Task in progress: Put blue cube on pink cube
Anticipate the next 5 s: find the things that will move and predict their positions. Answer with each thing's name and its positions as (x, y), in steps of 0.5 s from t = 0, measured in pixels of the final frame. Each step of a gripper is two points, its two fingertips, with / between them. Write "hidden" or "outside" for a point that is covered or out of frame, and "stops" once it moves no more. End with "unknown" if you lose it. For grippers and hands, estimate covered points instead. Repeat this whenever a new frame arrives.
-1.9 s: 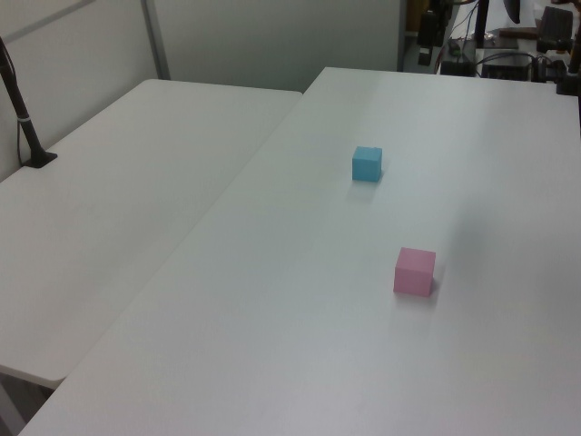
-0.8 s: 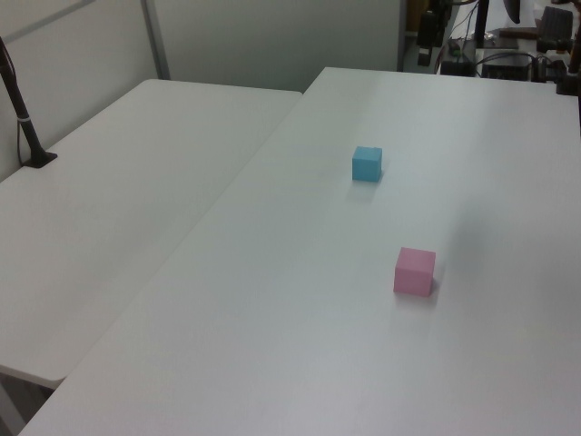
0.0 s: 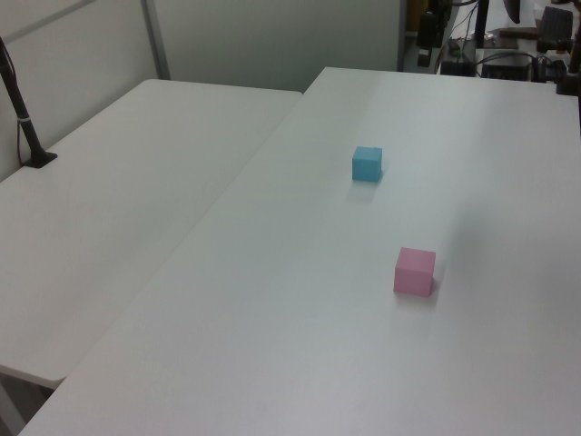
blue cube: (367, 163) (367, 163) (367, 163) (367, 163) (367, 163) (367, 163) (367, 163) (367, 163) (367, 163) (365, 145) (372, 115)
gripper: (435, 48)/(423, 66) (435, 48)/(423, 66) (435, 49)/(423, 67) (435, 50)/(423, 69) (415, 75)/(404, 94) (390, 108)/(379, 125) (381, 135)/(370, 153) (379, 143)/(369, 162) (379, 154)/(370, 173) (371, 147)/(365, 160) (380, 113)/(372, 123)

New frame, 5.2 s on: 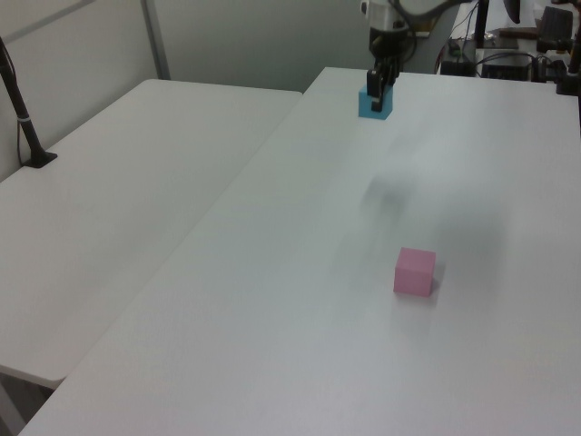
blue cube: (376, 102) (392, 64) (412, 50) (410, 79) (409, 154) (410, 207) (415, 239) (418, 248) stops
gripper: (387, 100)/(378, 110) (404, 65)/(394, 74) (423, 48)/(414, 57) (422, 80)/(414, 88) (420, 151)/(414, 162) (421, 204)/(414, 219) (425, 238)/(419, 256) (429, 244)/(424, 263) (429, 237)/(422, 262) (432, 223)/(419, 254) (431, 122)/(406, 146)

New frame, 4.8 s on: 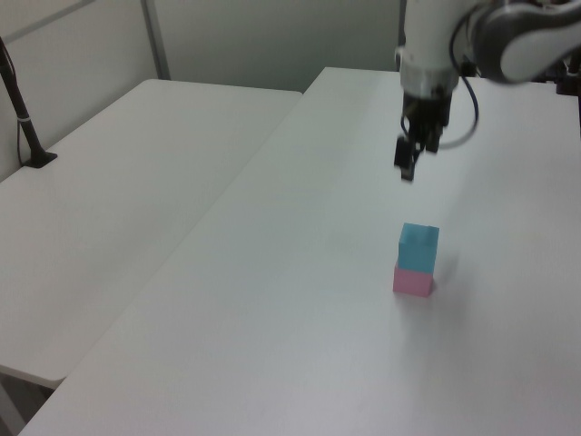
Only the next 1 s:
gripper: (430, 157)/(408, 183) (437, 59)/(418, 77) (444, 30)/(433, 48)

